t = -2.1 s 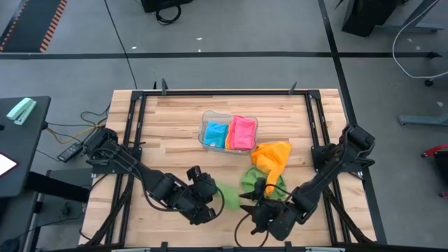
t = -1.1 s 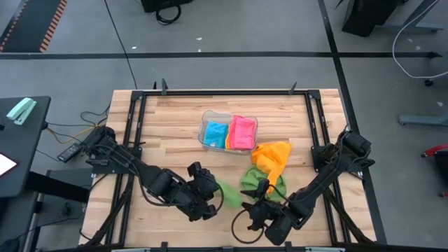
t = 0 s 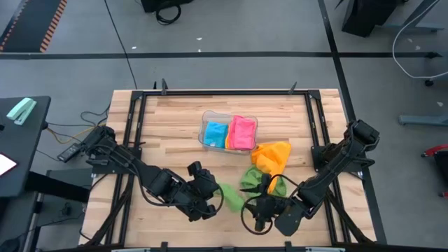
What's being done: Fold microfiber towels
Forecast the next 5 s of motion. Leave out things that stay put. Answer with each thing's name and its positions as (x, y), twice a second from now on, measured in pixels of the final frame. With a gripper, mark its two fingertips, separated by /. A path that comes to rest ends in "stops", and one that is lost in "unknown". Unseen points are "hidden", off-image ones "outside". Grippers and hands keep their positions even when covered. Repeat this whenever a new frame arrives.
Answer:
light green microfiber towel: (229, 197) (230, 196) (230, 209) (229, 206) (227, 194) (224, 185) (223, 181) stops
robot's left gripper: (220, 185)/(220, 186) (220, 186)/(220, 187) (216, 201)/(216, 202) (218, 206)/(219, 207) (213, 181)/(213, 183) (212, 161)/(213, 166) (212, 167)/(212, 173) (227, 188)/(227, 194) (230, 194)/(229, 204) (231, 191)/(230, 199) (234, 189)/(234, 190)
robot's right gripper: (238, 200)/(240, 189) (236, 198)/(238, 186) (232, 206)/(232, 205) (231, 207)/(230, 206) (229, 182)/(228, 181) (234, 168)/(234, 162) (237, 163)/(237, 156) (239, 186)/(238, 178) (244, 194)/(242, 187) (245, 196)/(244, 189) (244, 201)/(243, 193)

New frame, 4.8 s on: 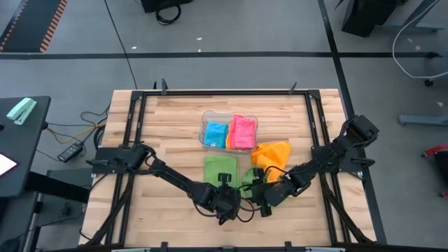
light green microfiber towel: (223, 181) (224, 180) (224, 180) (225, 183) (227, 193) (228, 202) (225, 209) (228, 209) stops
robot's left gripper: (233, 191)/(233, 193) (236, 182)/(236, 183) (233, 179)/(233, 180) (235, 177)/(235, 179) (233, 177)/(233, 178) (220, 166)/(220, 167) (204, 167)/(204, 168) (200, 166)/(199, 173) (209, 174)/(208, 181) (203, 172)/(202, 176) (197, 185)/(197, 189)
robot's right gripper: (245, 198)/(244, 191) (243, 201)/(242, 193) (234, 195)/(235, 188) (231, 197)/(231, 190) (235, 213)/(234, 206) (243, 220)/(241, 214) (256, 227)/(253, 221) (263, 225)/(260, 219) (263, 225)/(259, 219) (265, 223)/(261, 217) (268, 210)/(265, 204)

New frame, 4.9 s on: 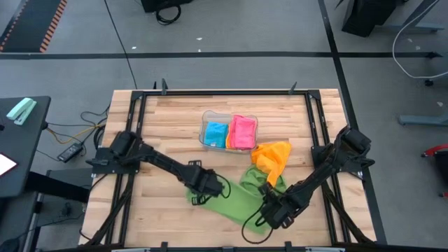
light green microfiber towel: (231, 205) (224, 209) stops
robot's left gripper: (198, 182)/(198, 185) (188, 195)/(188, 198) (180, 203)/(180, 206) (176, 213)/(173, 220) (180, 216)/(176, 224) (181, 217)/(177, 226) (181, 219)/(176, 226) (183, 216)/(178, 223) (180, 219)/(180, 219) (176, 210)/(176, 211) (177, 202)/(177, 202)
robot's right gripper: (269, 210)/(266, 204) (261, 207)/(258, 200) (253, 199)/(250, 193) (239, 195)/(237, 189) (232, 194)/(229, 187) (229, 195)/(227, 188) (228, 194)/(226, 187) (228, 194)/(226, 187) (228, 195)/(226, 188) (228, 195)/(226, 188) (228, 220)/(225, 213)

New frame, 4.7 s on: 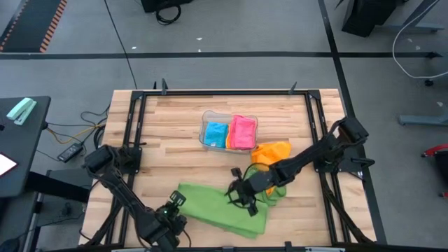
robot's left gripper: (176, 208)/(175, 208) (178, 199)/(178, 199) (179, 194)/(179, 194) (180, 196)/(179, 197) (177, 201)/(176, 202) (173, 205)/(173, 205) (172, 208)/(172, 209) (173, 220)/(173, 221) (170, 223)/(170, 224) (174, 226)/(171, 230) (178, 208)/(177, 216)
robot's right gripper: (227, 202)/(224, 195) (234, 226)/(231, 219) (242, 237)/(240, 230) (245, 238)/(242, 231) (248, 239)/(246, 232) (251, 239)/(249, 232) stops

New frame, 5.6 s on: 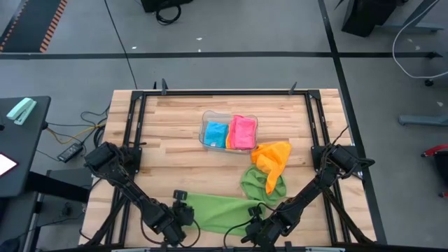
light green microfiber towel: (219, 214) (220, 213) (217, 210) (215, 206) (212, 204) stops
robot's left gripper: (187, 207)/(187, 212) (187, 208)/(187, 211) (188, 207)/(187, 210) (187, 199)/(187, 202) (176, 189)/(176, 191) (184, 195)/(185, 199) (200, 195)/(201, 198) stops
robot's right gripper: (253, 238)/(251, 231) (255, 240)/(253, 233) (252, 236)/(249, 229) (249, 232)/(246, 224) (247, 222)/(245, 215) (239, 221)/(237, 214) (236, 220)/(235, 212) (235, 224)/(234, 217) (242, 228)/(240, 221) stops

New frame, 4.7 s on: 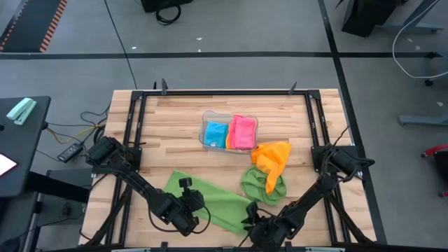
robot's left gripper: (201, 194)/(202, 197) (202, 194)/(202, 197) (202, 195)/(202, 197) (202, 194)/(202, 197) (202, 194)/(202, 197) (202, 194)/(202, 197) (202, 194)/(202, 197) (213, 206)/(212, 208) (220, 190)/(219, 192) (222, 186)/(222, 187) (213, 206)/(213, 207)
robot's right gripper: (244, 227)/(242, 221) (242, 226)/(241, 223) (241, 225)/(241, 223) (240, 228)/(240, 227) (242, 235)/(241, 233) (245, 233)/(244, 231) (247, 239)/(244, 231) (245, 230)/(242, 222) (230, 205)/(229, 197) (221, 179)/(223, 172) (217, 173)/(220, 167)

